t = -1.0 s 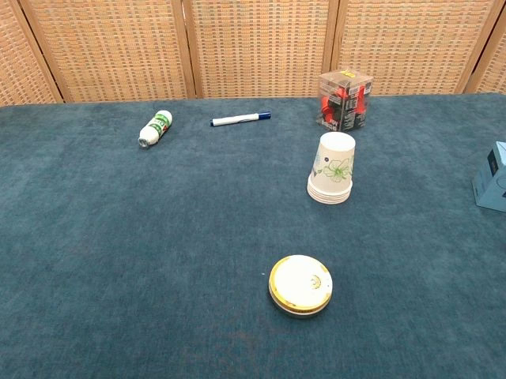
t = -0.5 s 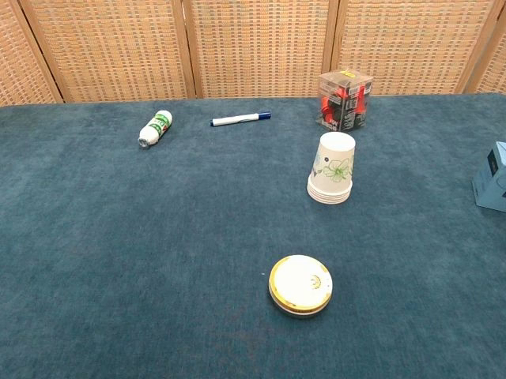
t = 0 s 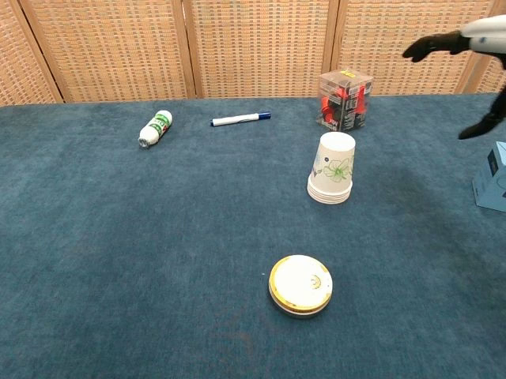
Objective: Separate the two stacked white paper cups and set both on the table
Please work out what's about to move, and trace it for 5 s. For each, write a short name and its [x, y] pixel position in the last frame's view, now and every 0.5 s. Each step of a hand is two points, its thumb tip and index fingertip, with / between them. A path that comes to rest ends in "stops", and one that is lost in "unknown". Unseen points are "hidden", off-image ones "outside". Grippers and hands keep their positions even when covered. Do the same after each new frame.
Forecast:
white paper cup with green flower: [332, 167] [332, 167] [332, 167] [322, 150] [301, 111] [271, 96] [250, 96] [236, 99] [236, 97] [245, 95] [284, 84]
white paper cup with blue flowers: [331, 172] [331, 172] [331, 172] [319, 156] [295, 118] [263, 101] [242, 101] [227, 103] [226, 100] [215, 98] [153, 85]
left robot hand: outside outside outside outside outside [100, 98]/[109, 35] [157, 101]/[161, 47] [194, 104]/[196, 68] [194, 94]/[198, 73] [183, 91]/[185, 73] [119, 78]/[120, 60]
right robot hand: [460, 137]/[403, 55] [382, 171]/[340, 115] [353, 175]/[326, 134] [337, 156]/[320, 115] [318, 114]/[318, 71] [288, 95]/[301, 68] [266, 94]/[283, 72] [252, 97]/[271, 77] [250, 97]/[271, 77] [259, 96]/[279, 75] [295, 85]/[315, 64]

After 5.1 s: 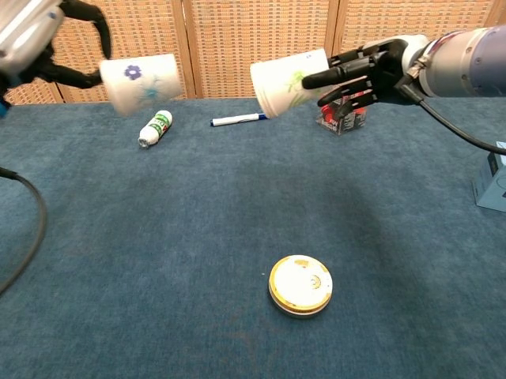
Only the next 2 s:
white paper cup with green flower: [292, 82] [330, 114] [353, 147] [347, 165] [348, 169]
white paper cup with blue flowers: [141, 83] [69, 125] [39, 178] [71, 176] [70, 178]
left robot hand: [107, 75]/[108, 58] [51, 99]/[67, 81] [30, 129]/[66, 95] [9, 110]/[48, 39] outside
right robot hand: [303, 83]/[323, 62] [341, 118]/[348, 87] [377, 150]/[364, 101] [414, 154]/[379, 73] outside

